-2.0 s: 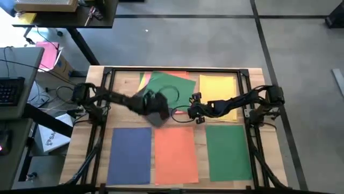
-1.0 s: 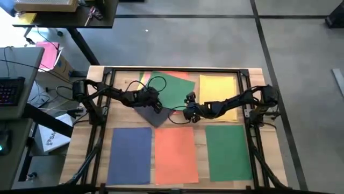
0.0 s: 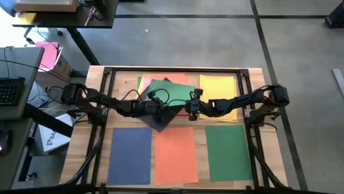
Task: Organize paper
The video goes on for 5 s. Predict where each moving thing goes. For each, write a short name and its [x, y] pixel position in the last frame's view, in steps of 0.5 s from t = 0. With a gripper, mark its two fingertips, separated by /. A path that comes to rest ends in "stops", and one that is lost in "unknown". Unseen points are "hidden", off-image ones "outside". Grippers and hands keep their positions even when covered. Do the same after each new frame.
green paper sheet: [173, 96] [190, 117] [205, 141] [217, 149] [221, 150] [225, 151] [226, 151] stops
left gripper: [170, 106]/[169, 109] [173, 124]/[171, 127] [179, 141]/[178, 145] [195, 155]/[194, 159] [200, 152]/[199, 155] [205, 148]/[204, 150] [205, 140]/[204, 142] [206, 137]/[205, 140] stops
right gripper: [184, 107]/[184, 109] [197, 133]/[197, 135] [209, 160]/[209, 162] [219, 170]/[218, 172] [220, 171]/[219, 173] [220, 172]/[219, 174] [221, 172]/[220, 174] [222, 171]/[221, 172] [221, 171]/[220, 173] stops

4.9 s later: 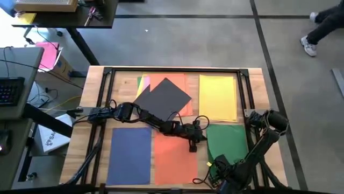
left gripper: [207, 138]/[207, 140] [207, 138]/[207, 140] [207, 139]/[206, 142] [206, 140]/[206, 142] [206, 140]/[206, 142] [206, 140]/[206, 142] [207, 140]/[206, 142] [207, 139]/[207, 141] [199, 132]/[199, 134] [167, 131]/[165, 135] [150, 130]/[148, 134]
right gripper: [219, 171]/[218, 172] [217, 173]/[216, 175] [216, 174]/[214, 176] [217, 173]/[214, 176] [216, 175]/[214, 177] [217, 174]/[214, 177] [217, 172]/[214, 174] [217, 169]/[213, 172] [216, 162]/[211, 165] [202, 148]/[198, 154] [188, 122]/[186, 129]

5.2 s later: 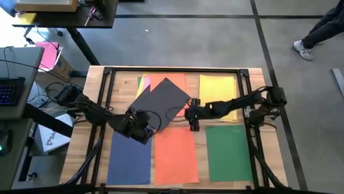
black paper sheet: [163, 103] [165, 103] [167, 102] [168, 103] [166, 103] [166, 103] [166, 103] [165, 103] [165, 104] [166, 106] [170, 111]
orange paper sheet: [168, 95] [169, 94] [170, 93] [171, 95] [172, 96] [172, 95] [172, 95] [170, 95] [169, 95] [171, 98] [176, 106]
left gripper: [150, 126]/[148, 130] [158, 114]/[157, 118] [166, 101]/[165, 105] [169, 97]/[169, 101] [168, 98]/[167, 102] [168, 98]/[167, 102] [168, 98]/[167, 102] [168, 98]/[167, 102] [168, 98]/[167, 102] [167, 99]/[167, 103] [164, 118]/[163, 122]
right gripper: [184, 109]/[184, 115] [182, 108]/[182, 114] [180, 108]/[180, 113] [180, 113]/[181, 116] [182, 118]/[182, 121] [181, 118]/[182, 121] [180, 117]/[180, 122] [180, 115]/[180, 119] [180, 114]/[181, 116] [182, 116]/[182, 118] [186, 120]/[187, 122]

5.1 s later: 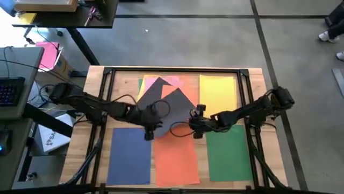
black paper sheet: [170, 112] [164, 101] stops
orange paper sheet: [177, 108] [174, 106] [180, 142] [183, 154] [183, 154] [183, 154] [183, 154] [182, 154] stops
left gripper: [163, 122]/[162, 126] [164, 123]/[163, 127] [157, 131]/[155, 134] [158, 133]/[156, 136] [154, 135]/[152, 138] [156, 137]/[154, 141] [156, 137]/[154, 141] stops
right gripper: [187, 121]/[188, 123] [182, 119]/[183, 121] [194, 158]/[193, 160] [200, 173]/[199, 175] [198, 172]/[198, 176] [195, 155]/[196, 160] [192, 135]/[193, 139] [191, 133]/[192, 136] [193, 136]/[194, 139] [196, 138]/[197, 142] [194, 138]/[195, 142]

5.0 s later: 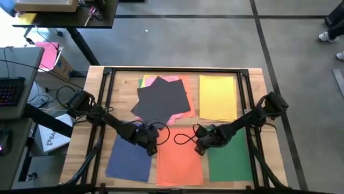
left gripper: [159, 136]/[157, 140] [157, 137]/[156, 140] [157, 147]/[156, 150] [157, 157]/[156, 160] [157, 167]/[156, 170] [149, 156]/[147, 160] [141, 145]/[138, 149] [137, 150]/[134, 154] [133, 151]/[130, 155] [138, 147]/[135, 151] [141, 144]/[139, 148]
right gripper: [194, 138]/[195, 142] [200, 144]/[201, 147] [199, 150]/[200, 153] [198, 156]/[199, 159] [197, 162]/[198, 165] [191, 155]/[192, 158] [184, 148]/[185, 151] [186, 151]/[187, 154] [186, 151]/[187, 154] [185, 133]/[186, 137] [184, 118]/[184, 123]

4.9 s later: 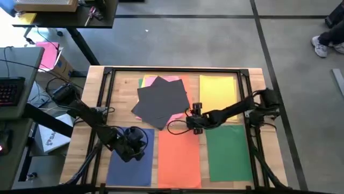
orange paper sheet: [174, 97] [173, 96] [173, 95] [177, 104] [182, 116] [184, 127] [186, 138] [187, 149] [184, 154] [179, 156] [174, 159]
pink paper sheet: [162, 99] [162, 98] [162, 97] [161, 100] [159, 103] stops
left gripper: [141, 144]/[139, 148] [142, 144]/[139, 148] [142, 145]/[139, 149] [145, 143]/[142, 148] [150, 141]/[148, 147] [153, 142]/[150, 148] [154, 144]/[152, 149] [156, 147]/[153, 151] [157, 144]/[155, 147] [159, 140]/[157, 143] [161, 142]/[160, 144]
right gripper: [184, 119]/[184, 124] [183, 115]/[184, 119] [182, 111]/[183, 115] [186, 119]/[186, 121] [192, 129]/[192, 132] [195, 143]/[196, 146] [198, 158]/[198, 160] [200, 173]/[201, 175] [194, 177]/[194, 179] [187, 178]/[188, 180] [187, 181]/[187, 183]

